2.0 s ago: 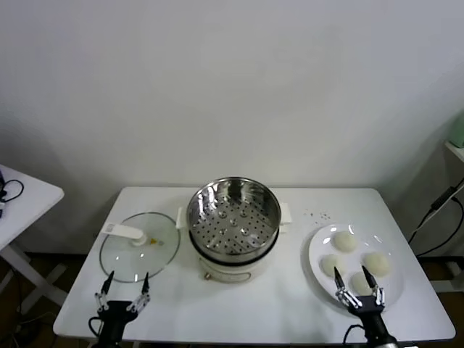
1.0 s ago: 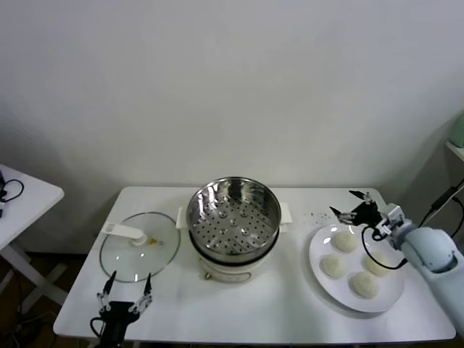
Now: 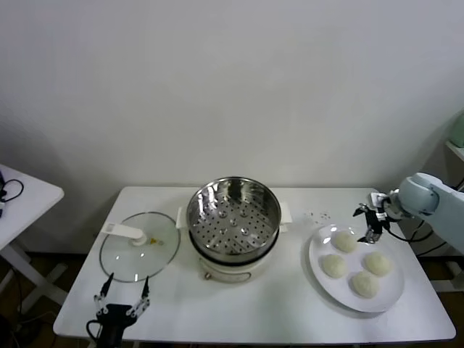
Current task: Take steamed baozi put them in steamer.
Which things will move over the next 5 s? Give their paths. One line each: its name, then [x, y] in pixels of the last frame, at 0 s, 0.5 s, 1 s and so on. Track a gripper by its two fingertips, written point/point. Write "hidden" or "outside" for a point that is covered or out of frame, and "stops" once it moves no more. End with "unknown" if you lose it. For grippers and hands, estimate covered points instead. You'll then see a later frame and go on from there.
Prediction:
white steamed bun: [344, 241] [344, 241] [344, 241] [344, 240] [345, 239] [337, 218] [294, 191] [257, 194] [241, 195] [233, 199] [232, 201]
robot's right gripper: [355, 220]/[358, 246] [350, 228]/[355, 252] [343, 229]/[349, 253] [343, 230]/[350, 254] [342, 231]/[347, 248] [327, 206]/[335, 223] [278, 186]/[293, 202] [243, 190]/[261, 200] [229, 194]/[247, 200] [221, 198]/[241, 203] [221, 192]/[246, 200]

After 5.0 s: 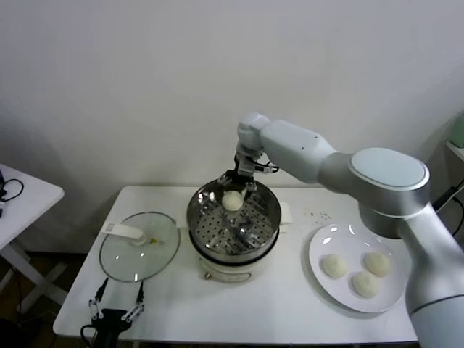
white steamed bun: [334, 265] [334, 265] [334, 265] [334, 265] [333, 265] [333, 265] [333, 263] [330, 246] [304, 208] [248, 191] [218, 204]
robot's right gripper: [221, 192]/[246, 200] [259, 169]/[280, 187] [312, 200]/[325, 225] [325, 232]/[334, 259] [331, 249]/[340, 276] [330, 253]/[338, 280] [330, 257]/[337, 276] [326, 240]/[333, 259] [299, 196]/[307, 216] [242, 186]/[249, 208] [213, 199]/[219, 220]

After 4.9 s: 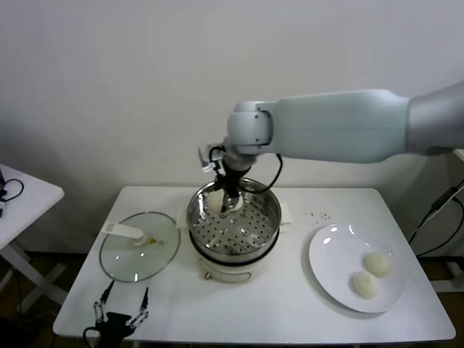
white steamed bun: [220, 202] [212, 215] [212, 220] stops
white steamed bun: [365, 284] [365, 284] [365, 284] [365, 284] [365, 284] [365, 284] [365, 284] [366, 284] [366, 284] [365, 281] [350, 257]
robot's right gripper: [215, 196]/[222, 217] [210, 208]/[215, 228] [208, 213]/[214, 232] [210, 207]/[217, 233] [266, 195]/[277, 221] [334, 228]/[348, 256] [358, 259]/[371, 287] [362, 269]/[375, 298] [361, 272]/[373, 300] [360, 271]/[371, 296] [345, 251]/[358, 274]

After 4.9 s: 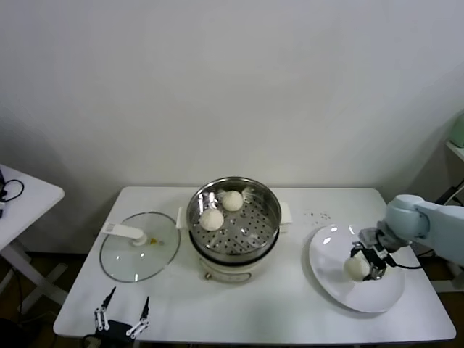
white steamed bun: [357, 267] [322, 218] [265, 215] [239, 233] [235, 241] stops
robot's right gripper: [350, 258]/[362, 281] [312, 210]/[330, 230] [253, 211]/[277, 225] [226, 232]/[250, 238] [223, 239]/[246, 243] [219, 239]/[248, 244] [242, 216]/[270, 227] [306, 207]/[327, 230] [351, 230]/[366, 255] [367, 245]/[380, 271] [372, 251]/[385, 277]

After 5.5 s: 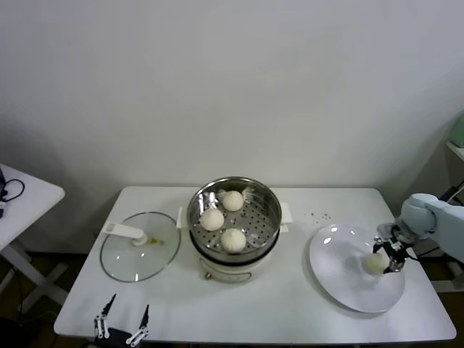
white steamed bun: [378, 263] [367, 248] [332, 217] [284, 196] [262, 204] [258, 213] [257, 216] stops
robot's right gripper: [373, 254]/[384, 275] [367, 244]/[377, 262] [330, 207]/[340, 227] [282, 188]/[291, 208] [258, 194]/[267, 214] [255, 206]/[262, 225] [254, 205]/[264, 228] [254, 188]/[261, 214] [251, 166]/[245, 194] [277, 170]/[259, 196] [309, 230]/[285, 249]

